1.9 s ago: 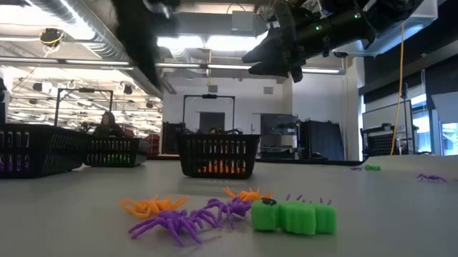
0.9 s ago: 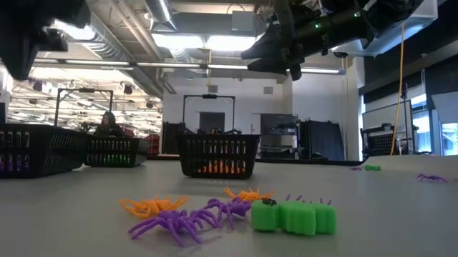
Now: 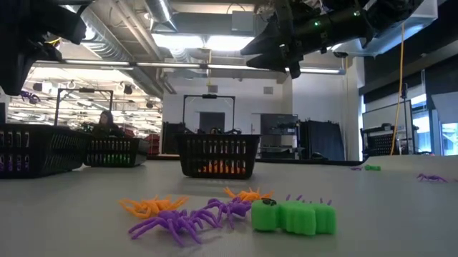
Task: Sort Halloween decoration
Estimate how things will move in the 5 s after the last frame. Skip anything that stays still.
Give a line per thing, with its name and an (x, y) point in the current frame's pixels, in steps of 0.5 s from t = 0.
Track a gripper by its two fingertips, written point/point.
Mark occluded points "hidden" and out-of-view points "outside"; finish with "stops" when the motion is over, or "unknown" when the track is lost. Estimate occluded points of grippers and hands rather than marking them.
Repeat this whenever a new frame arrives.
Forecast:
green toy figure: (372, 168) (372, 168) (372, 168) (372, 168) (372, 168) (372, 168) (372, 168) (372, 168) (371, 168) (364, 167) (338, 153)
purple toy spider: (356, 168) (356, 168) (356, 168) (356, 168) (356, 168) (356, 168) (356, 168) (356, 168) (353, 168) (352, 168) (346, 168)
robot's left gripper: (10, 95)/(10, 95) (12, 95)/(12, 95) (3, 94)/(3, 94) outside (4, 81)/outside (39, 65)/(8, 45) (80, 30)/(52, 11) (76, 30)/(49, 9) stops
robot's right gripper: (240, 54)/(246, 65) (241, 57)/(247, 68) (241, 58)/(248, 69) (241, 58)/(248, 69) (241, 57)/(247, 69) (292, 105)/(300, 109) (324, 136)/(333, 137) (357, 159)/(370, 158) (366, 173)/(378, 172) (369, 172)/(369, 172) (344, 153)/(344, 153)

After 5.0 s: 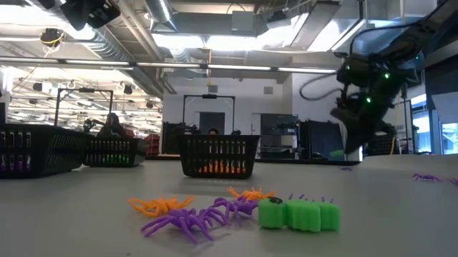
green toy figure: (338, 153) (320, 167) (320, 167) (319, 166) (300, 145) (219, 85) (154, 83) (142, 103) hidden hidden hidden
robot's left gripper: (78, 27)/(49, 7) (81, 25)/(52, 5) (80, 26)/(51, 5) (80, 25)/(50, 5) (76, 25)/(46, 4) (80, 29)/(52, 10) (61, 29)/(36, 10) (59, 28)/(33, 8) (50, 24)/(22, 2) (51, 23)/(22, 0) (60, 24)/(33, 2)
robot's right gripper: (344, 153)/(344, 153) (283, 111)/(283, 111) (312, 153)/(317, 153) (317, 179)/(321, 179) (296, 151)/(297, 151) (212, 77)/(214, 79) (144, 84)/(146, 87) (135, 87)/(142, 99) (206, 51)/(211, 60) (289, 98)/(294, 103) (391, 143)/(396, 145)

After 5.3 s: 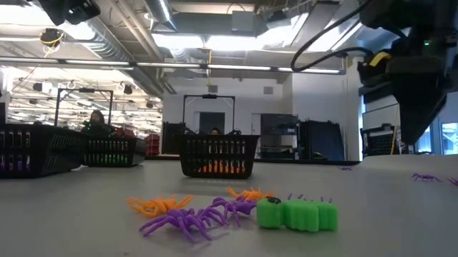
purple toy spider: (427, 177) (426, 177) (425, 177) (405, 172) (330, 112) hidden hidden hidden hidden hidden hidden
robot's left gripper: (57, 22)/outside (57, 22)/outside (58, 21)/outside (61, 21)/outside (67, 18)/outside (92, 23)/(73, 6) (110, 15)/outside outside outside outside outside
robot's right gripper: (407, 144)/(411, 146) (417, 165)/(420, 164) (439, 188)/(442, 184) (420, 181)/(420, 181) (343, 133)/(343, 133) (254, 16)/(254, 16) outside outside outside (185, 1)/(185, 1) (185, 2)/(185, 2)

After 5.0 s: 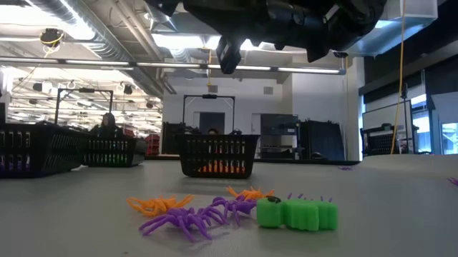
purple toy spider: (346, 168) (346, 168) (346, 168) (346, 168) (346, 168) (346, 168) (346, 168) (346, 168) (337, 158) (293, 112) (244, 79)
robot's left gripper: outside outside (81, 60)/(81, 60) (60, 64)/(56, 61) (101, 58)/(95, 55) (116, 2)/outside outside outside outside outside (145, 39)/(143, 31)
robot's right gripper: (185, 2)/(185, 2) (189, 12)/(185, 32) (187, 17)/(183, 41) (186, 25)/(183, 47) (232, 47)/(234, 63) (310, 117)/(318, 116) (333, 159)/(343, 160) (343, 174)/(354, 174) (341, 172)/(341, 172) (294, 128)/(294, 128) (249, 69)/(249, 69)

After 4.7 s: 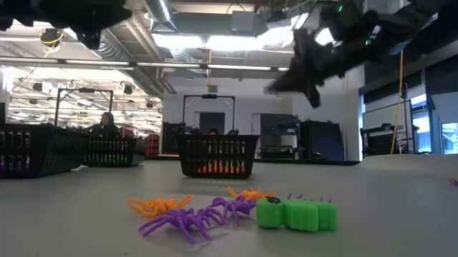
purple toy spider: (272, 90) (220, 70) (165, 73) (150, 78) (150, 79) (147, 81) (135, 83) (76, 70) (29, 74) (43, 76) (45, 76)
robot's left gripper: (130, 11)/(125, 1) (151, 50)/(151, 43) (151, 57)/(151, 49) (146, 76)/(148, 71) (147, 85)/(148, 78) (147, 87)/(147, 85) (139, 85)/(139, 85) (32, 67)/(32, 67) (15, 78)/(15, 78) (30, 79)/(30, 79) (43, 83)/(37, 77)
robot's right gripper: (267, 89)/(267, 89) (218, 68)/(218, 68) (154, 74)/(154, 74) (150, 79)/(150, 79) (148, 72)/(148, 72) (147, 72)/(147, 72) (151, 53)/(157, 61) (184, 51)/(190, 59) (185, 54)/(192, 61) stops

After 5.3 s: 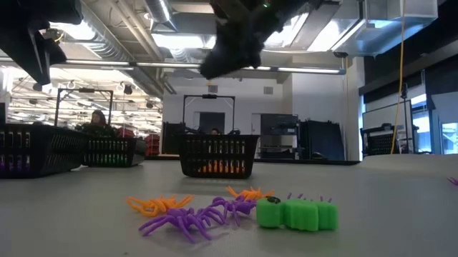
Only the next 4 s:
robot's left gripper: (44, 83)/(37, 77) (102, 70)/(99, 66) outside outside outside outside outside outside outside
robot's right gripper: (202, 75)/(208, 80) (270, 42)/(273, 49) (398, 127)/(402, 132) (450, 159)/outside outside outside (390, 151)/(392, 152) (234, 47)/(235, 49) (212, 97)/(219, 106)

